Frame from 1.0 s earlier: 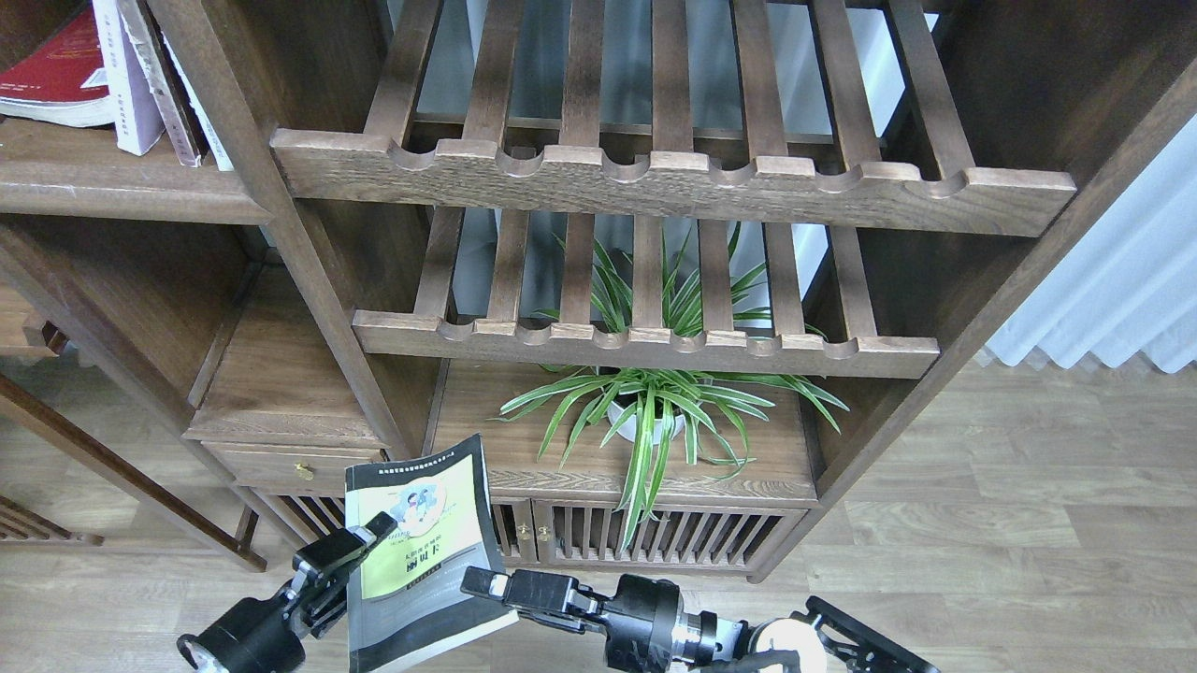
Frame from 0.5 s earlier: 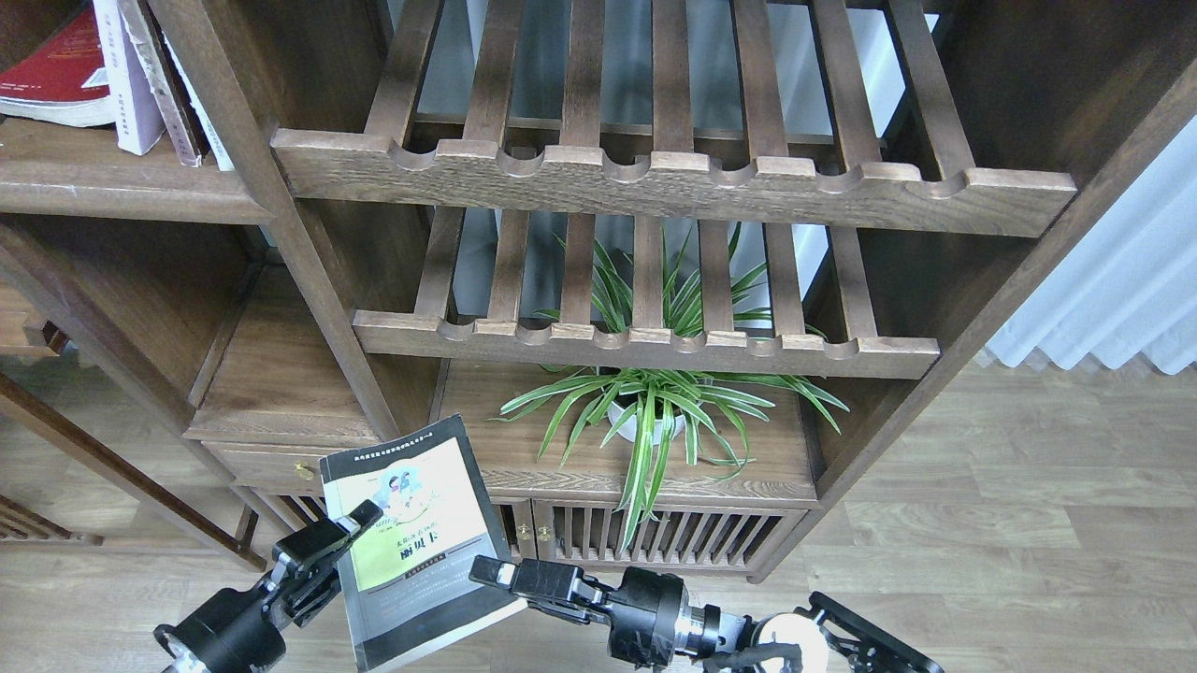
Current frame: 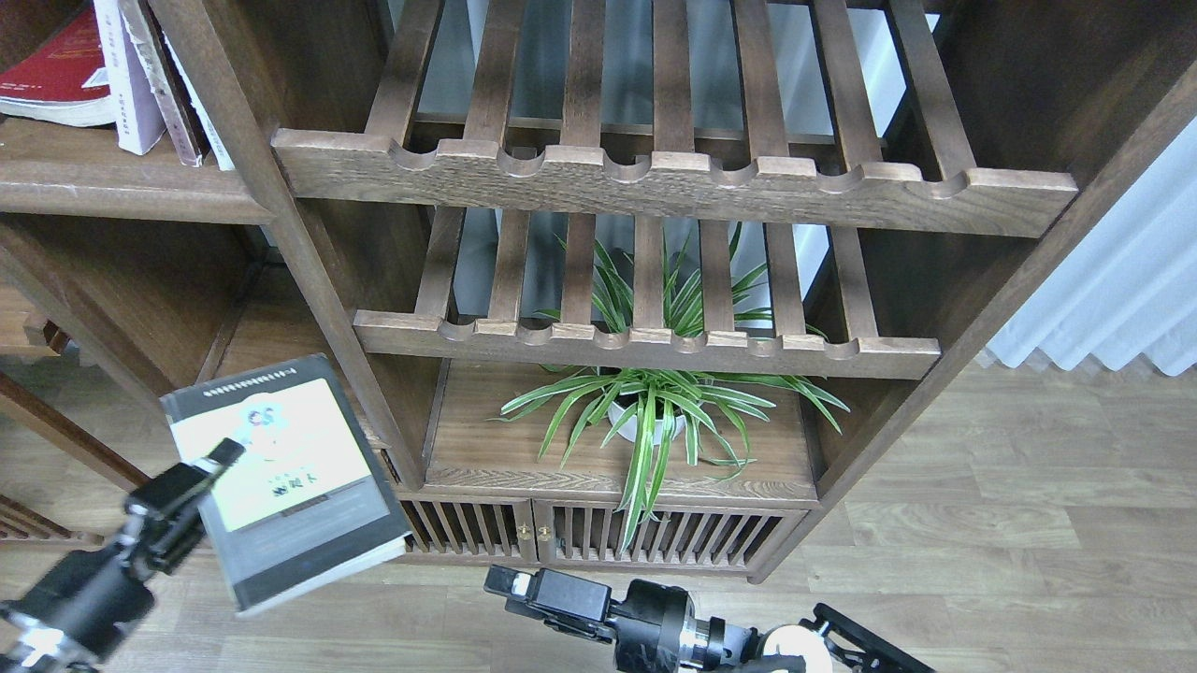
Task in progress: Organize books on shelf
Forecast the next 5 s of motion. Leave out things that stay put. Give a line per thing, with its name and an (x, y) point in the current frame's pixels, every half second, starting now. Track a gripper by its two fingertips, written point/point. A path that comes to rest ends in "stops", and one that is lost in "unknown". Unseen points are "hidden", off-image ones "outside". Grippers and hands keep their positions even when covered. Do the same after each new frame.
dark book with pale green cover: (286, 484) (93, 362) (4, 218) (8, 63) (30, 7) hidden hidden (50, 38) (73, 57) (95, 77) (99, 80)
robot's left gripper: (266, 453)/(271, 457) (9, 304)/(16, 308) outside outside outside outside outside outside outside outside (47, 214)/(118, 265)
robot's right gripper: (508, 533)/(475, 627) (525, 555)/(492, 646) (529, 573)/(494, 665) (531, 583)/outside (531, 588)/outside (532, 590)/outside (533, 596)/outside (533, 596)/outside (537, 589)/outside (564, 529)/(519, 609) (591, 496)/(542, 568)

